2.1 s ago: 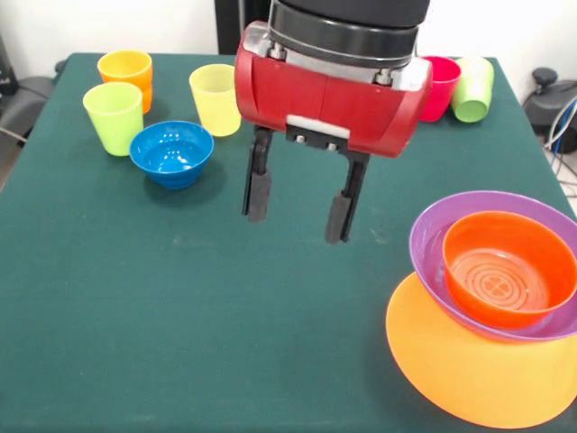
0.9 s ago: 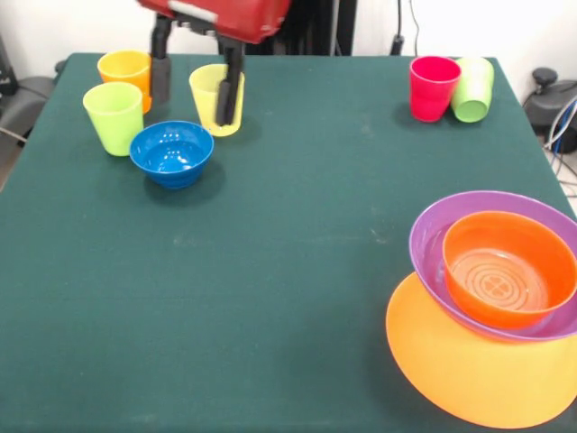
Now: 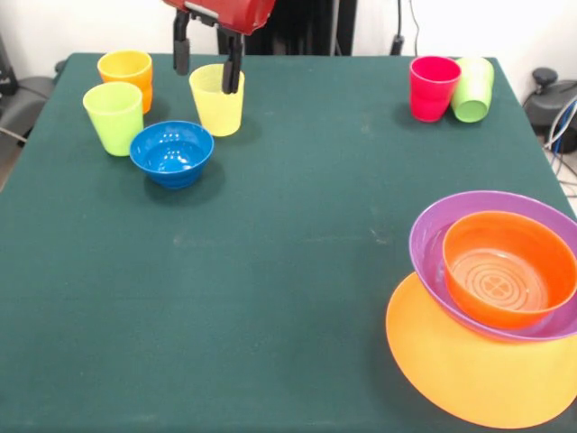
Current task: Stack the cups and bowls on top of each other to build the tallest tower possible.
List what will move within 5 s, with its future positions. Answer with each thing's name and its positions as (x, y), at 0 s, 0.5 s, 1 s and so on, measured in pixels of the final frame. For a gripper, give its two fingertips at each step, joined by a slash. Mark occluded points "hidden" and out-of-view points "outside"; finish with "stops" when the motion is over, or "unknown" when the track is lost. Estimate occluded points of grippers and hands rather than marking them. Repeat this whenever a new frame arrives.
red robot gripper: (182, 73)/(229, 92) (189, 71)/(234, 90) (187, 81)/(229, 99) (201, 78)/(242, 95) (212, 80)/(252, 97) (224, 81)/(261, 98) (231, 76)/(264, 93) (221, 85)/(252, 103) (212, 98)/(242, 118) (214, 101)/(244, 122) (216, 102)/(246, 123)

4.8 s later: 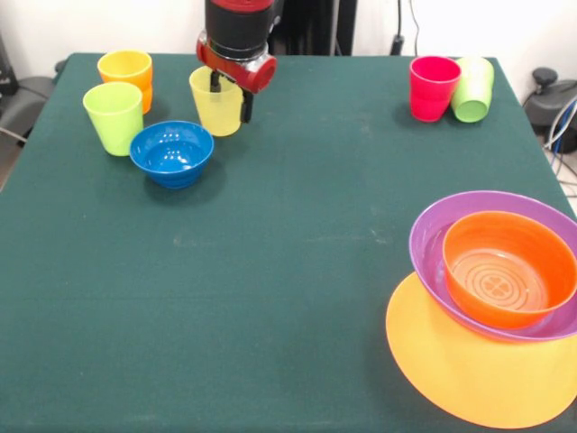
yellow cup: (217, 99) (217, 99) (217, 99) (214, 102) (214, 103) (238, 100) (273, 91) (291, 85) (324, 125) (369, 173) (422, 183)
red robot gripper: (215, 102)/(245, 123) (217, 102)/(247, 122) (220, 99)/(250, 120) (229, 105)/(242, 113) (229, 106)/(240, 113) (255, 103)/(268, 110) (292, 94)/(307, 101) (315, 86)/(333, 92) (356, 124)/(379, 130) (402, 171)/(427, 178) (448, 182)/(476, 189)

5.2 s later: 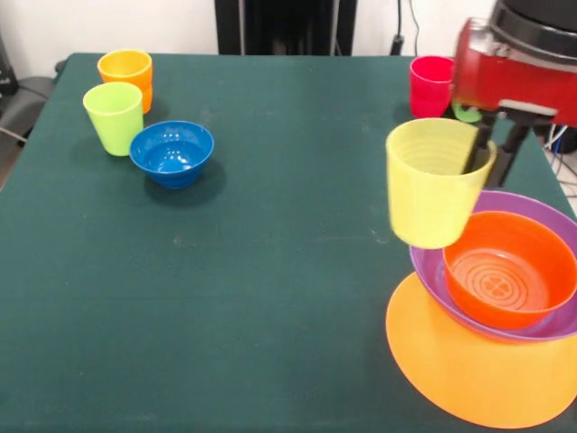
yellow cup: (438, 181) (505, 164) (509, 173) (510, 187) (503, 198) (501, 216) (492, 227) (474, 227) (474, 227) (481, 225) (490, 225)
dark orange bowl: (510, 269) (510, 269) (510, 269) (510, 269) (508, 268) (508, 268) (508, 268) (492, 264) stops
red robot gripper: (463, 181)/(490, 188) (528, 165)/(559, 171) (531, 173)/(560, 180) (533, 186)/(561, 193) (525, 198)/(552, 205) (523, 214)/(550, 222) (514, 225)/(540, 233) (496, 227)/(521, 234) (496, 227)/(520, 235) (503, 225)/(527, 232) (510, 224)/(535, 232)

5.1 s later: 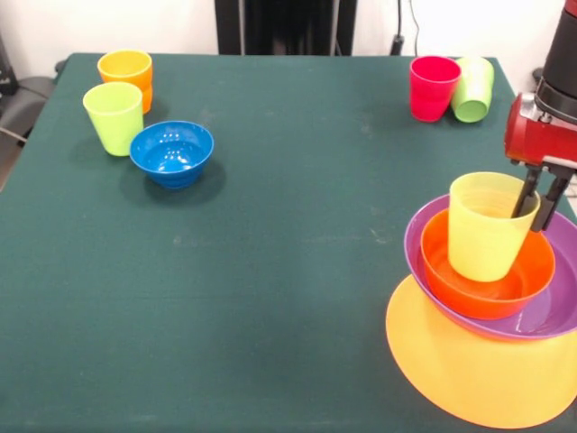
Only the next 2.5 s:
yellow cup: (491, 226) (515, 231) (524, 241) (513, 240) (507, 240) (514, 243)
red robot gripper: (511, 225)/(536, 232) (533, 228)/(563, 236) (517, 226)/(574, 242) (499, 222)/(564, 238) (496, 214)/(562, 231) (515, 205)/(573, 222)

